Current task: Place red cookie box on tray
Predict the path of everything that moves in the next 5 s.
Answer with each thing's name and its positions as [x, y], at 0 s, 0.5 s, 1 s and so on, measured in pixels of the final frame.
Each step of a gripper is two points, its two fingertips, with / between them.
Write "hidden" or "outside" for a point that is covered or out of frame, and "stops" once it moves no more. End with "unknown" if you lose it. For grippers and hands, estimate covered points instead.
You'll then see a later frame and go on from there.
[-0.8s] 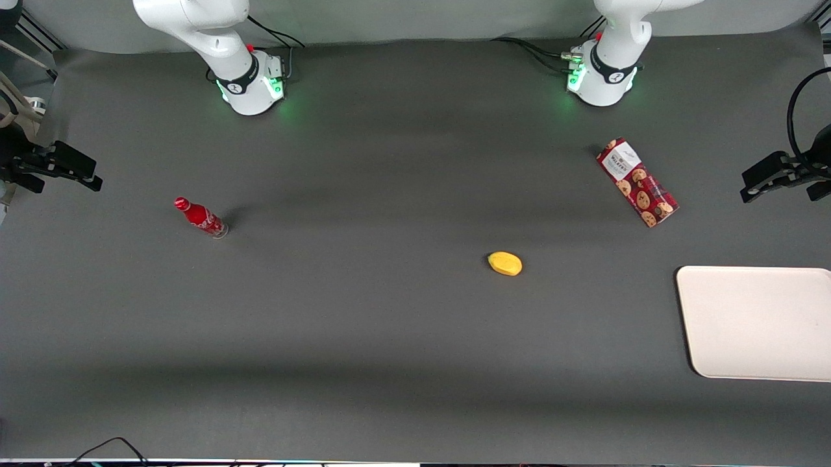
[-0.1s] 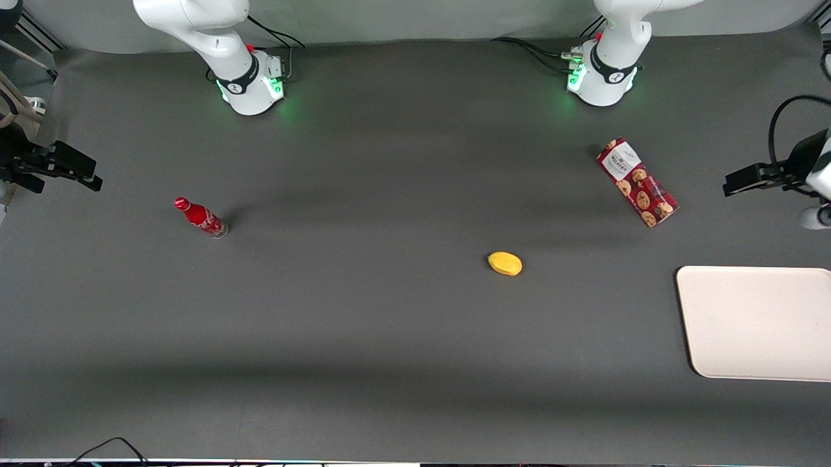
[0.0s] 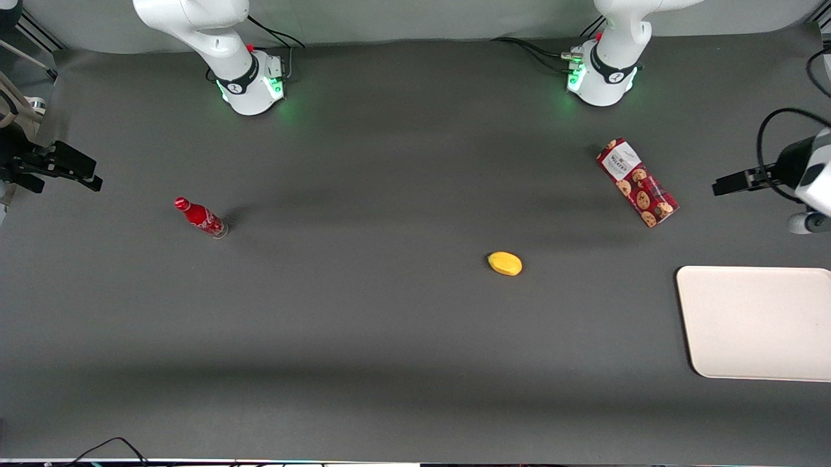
red cookie box: [638, 183] [638, 183] [638, 183] [638, 183] [638, 183] [643, 186] [655, 190] [767, 229] hidden hidden [830, 323]
gripper: [716, 190]/[764, 182] [679, 183]/[715, 167] [646, 188]/[674, 172] [627, 191]/[652, 175] [622, 188]/[641, 177] [627, 184]/[630, 182] [645, 189]/[648, 188] [754, 224]/[759, 223] outside outside [829, 329]/outside

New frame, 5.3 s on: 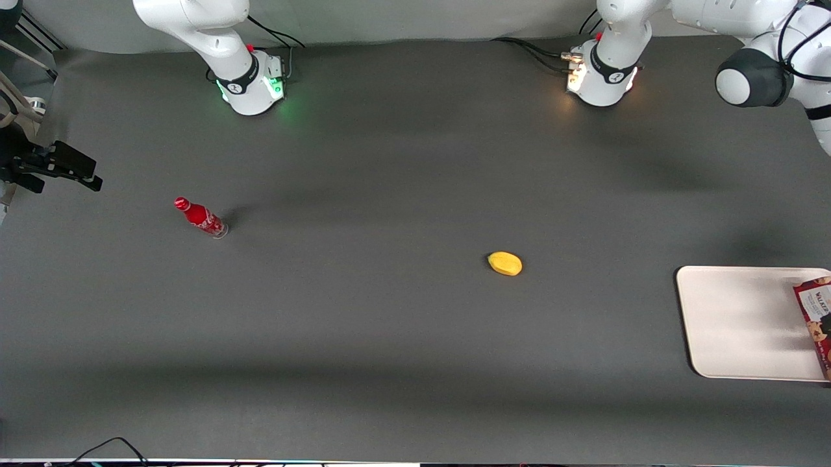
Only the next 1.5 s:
gripper: [825, 330]/outside outside [785, 253]/outside [719, 168]/[774, 167]

